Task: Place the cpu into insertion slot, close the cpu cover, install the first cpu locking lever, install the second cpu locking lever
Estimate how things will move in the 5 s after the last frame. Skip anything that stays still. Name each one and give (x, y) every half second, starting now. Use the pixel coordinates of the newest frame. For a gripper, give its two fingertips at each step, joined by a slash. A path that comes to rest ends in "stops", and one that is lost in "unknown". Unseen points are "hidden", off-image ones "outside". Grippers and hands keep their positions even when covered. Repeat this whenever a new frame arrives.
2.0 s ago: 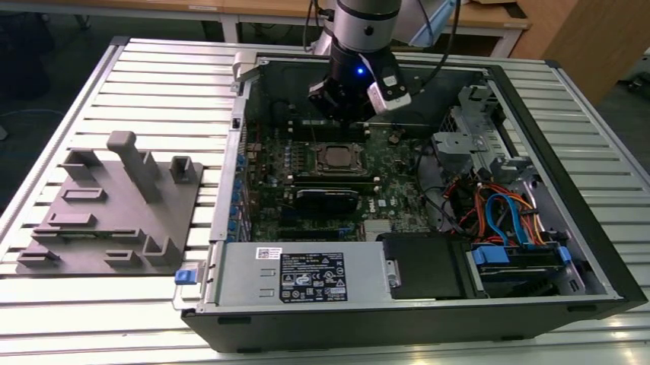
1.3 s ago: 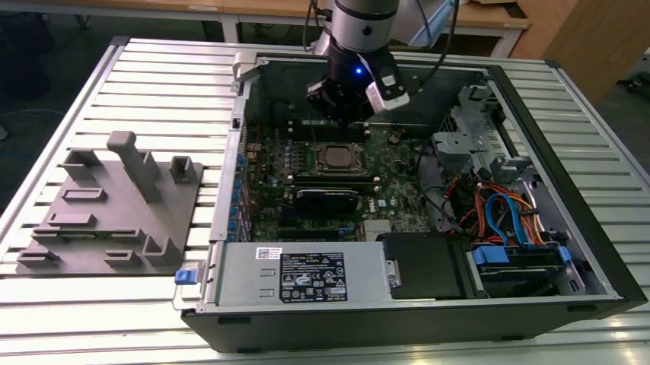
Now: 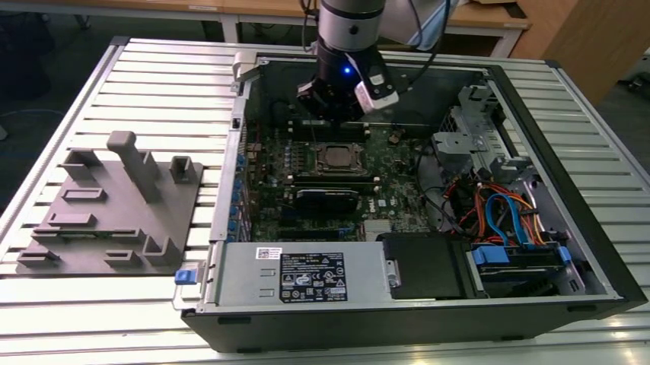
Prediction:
gripper: (332, 141)/(332, 141) (331, 141)/(331, 141) (331, 141)/(331, 141) (330, 141)/(330, 141) (323, 140)/(322, 140) (315, 140)/(315, 140) (308, 139)/(308, 139) (305, 138)/(305, 138) stops

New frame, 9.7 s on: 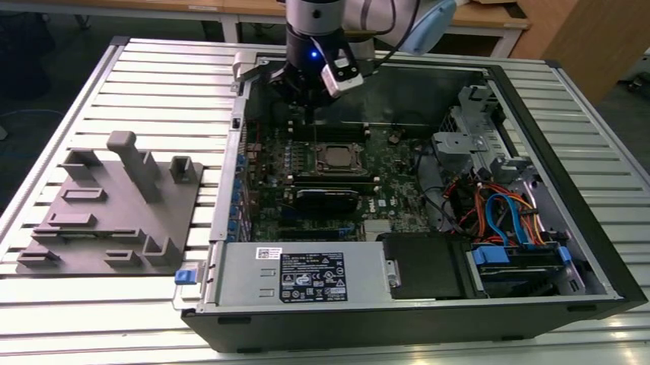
metal CPU locking lever: (315, 129) (316, 128) (317, 128) (318, 128) (321, 129) (333, 134) stops

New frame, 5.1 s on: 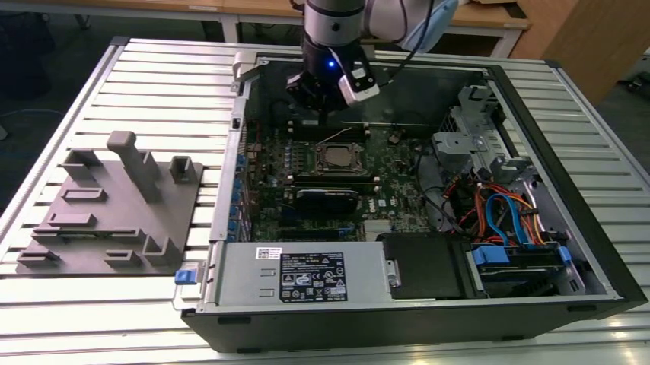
gripper: (322, 130)/(322, 130) (326, 131)/(326, 131) (328, 132)/(328, 132) (331, 135)/(331, 135) (333, 136)/(333, 136) (336, 137)/(336, 137) (338, 137)/(338, 137) (340, 138)/(340, 138) (342, 139)/(342, 139) stops

